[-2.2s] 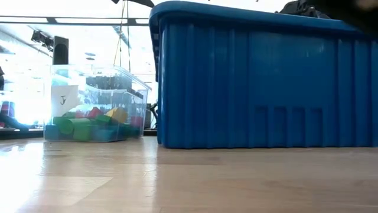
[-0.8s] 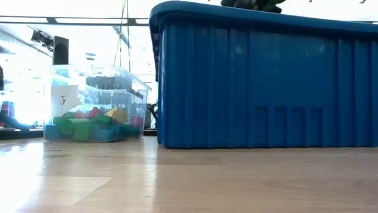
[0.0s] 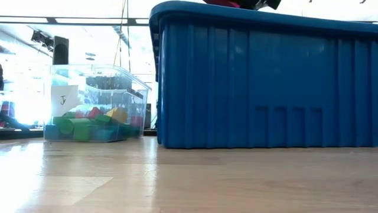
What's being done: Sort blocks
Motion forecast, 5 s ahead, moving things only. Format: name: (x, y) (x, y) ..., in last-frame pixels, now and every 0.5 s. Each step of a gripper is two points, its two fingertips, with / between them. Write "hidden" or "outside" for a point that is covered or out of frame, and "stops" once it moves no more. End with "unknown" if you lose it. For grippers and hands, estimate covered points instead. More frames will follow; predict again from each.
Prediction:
long red block: (223, 2) (183, 2) (133, 21) (102, 66) (81, 112) (76, 114) stops
robot's left gripper: outside outside (127, 35)/(129, 35) (104, 59)/(108, 60) (104, 61)/(114, 63) (110, 60)/(123, 61) (111, 60)/(123, 61) stops
robot's right gripper: outside/(218, 9) outside/(217, 20) outside/(221, 11) (221, 9)/(225, 19) (218, 8)/(221, 19) (211, 68)/(218, 71) (214, 98)/(223, 100) (220, 110)/(229, 111) (231, 121)/(240, 120) (241, 133)/(250, 131) (241, 134)/(250, 133)

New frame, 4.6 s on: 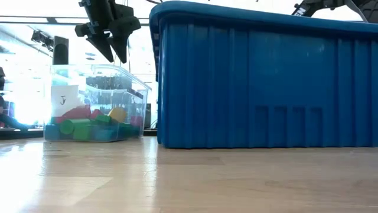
robot's left gripper: (113, 62)/(125, 63) (113, 62)/(125, 63) (113, 62)/(125, 63) (114, 61)/(125, 63) (124, 43)/(135, 44) outside (195, 4)/(205, 14) outside outside outside outside
robot's right gripper: (240, 133)/(250, 132) (241, 134)/(249, 133) (242, 133)/(245, 133) (239, 130)/(241, 130) (234, 101)/(235, 101) (221, 47)/(222, 50) (203, 9)/(203, 13) outside outside outside outside

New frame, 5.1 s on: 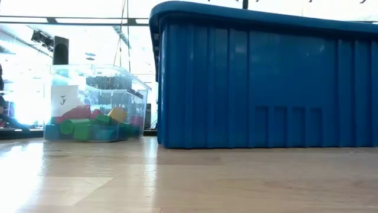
small red block: hidden hidden hidden hidden (103, 55) (90, 110) (87, 111) stops
robot's left gripper: outside outside outside outside (100, 55)/(105, 55) (113, 60)/(123, 57) (123, 58)/(134, 55) (137, 51)/(148, 45) stops
robot's right gripper: outside (227, 11)/(232, 17) (216, 38)/(221, 42) (214, 43)/(219, 47) (216, 47)/(221, 50) (205, 63)/(210, 65) (181, 101)/(187, 102) (176, 114)/(182, 115) (176, 129)/(183, 129) (177, 127)/(179, 127) (177, 101)/(177, 101)

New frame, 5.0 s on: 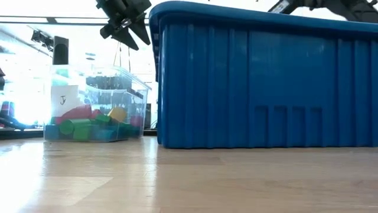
small red block: hidden hidden (197, 1) hidden hidden hidden (89, 110) stops
robot's left gripper: (138, 50)/(150, 44) (150, 38)/(160, 31) (184, 2)/outside outside outside (150, 22)/(153, 20) (91, 65)/(99, 65) (106, 61)/(120, 59) (114, 58)/(127, 55) stops
robot's right gripper: (177, 104)/(177, 104) (189, 50)/(189, 50) outside outside outside (214, 6)/(214, 12) (211, 61)/(214, 64) (209, 104)/(216, 105) (221, 122)/(227, 122) (219, 124)/(221, 123) (230, 130)/(230, 130)

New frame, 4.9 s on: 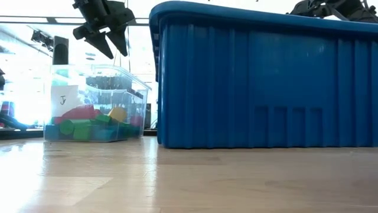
red block: hidden hidden hidden hidden hidden (247, 3) (247, 2) (246, 2) hidden (109, 64) (125, 110)
robot's left gripper: (113, 58)/(127, 56) (113, 58)/(127, 56) (113, 59)/(127, 56) (118, 58)/(132, 55) (171, 3)/outside outside outside outside outside (115, 61)/(118, 60) (114, 67)/(126, 66)
robot's right gripper: (228, 131)/(228, 130) (234, 118)/(236, 118) (232, 127)/(241, 128) (235, 133)/(239, 132) (230, 69)/(231, 74) outside/(245, 5) outside outside outside/(235, 3) (228, 16)/(230, 32) (221, 51)/(229, 57)

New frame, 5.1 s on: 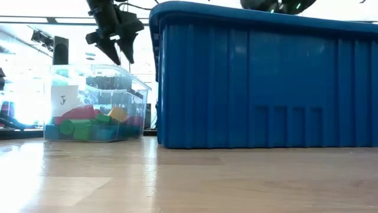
robot's left gripper: (119, 65)/(132, 64) (131, 60)/(144, 57) (138, 57)/(151, 52) (138, 57)/(152, 52) (139, 57)/(153, 51) (140, 56)/(154, 50) (141, 56)/(154, 50) (142, 55)/(156, 48) (168, 24)/(178, 13) outside outside
robot's right gripper: (219, 62)/(227, 65) (214, 102)/(219, 103) (212, 118)/(212, 118) (218, 129)/(218, 129) (221, 114)/(221, 115) (210, 117)/(217, 118) (212, 131)/(217, 131) (215, 130)/(218, 130) (206, 57)/(208, 61) outside outside

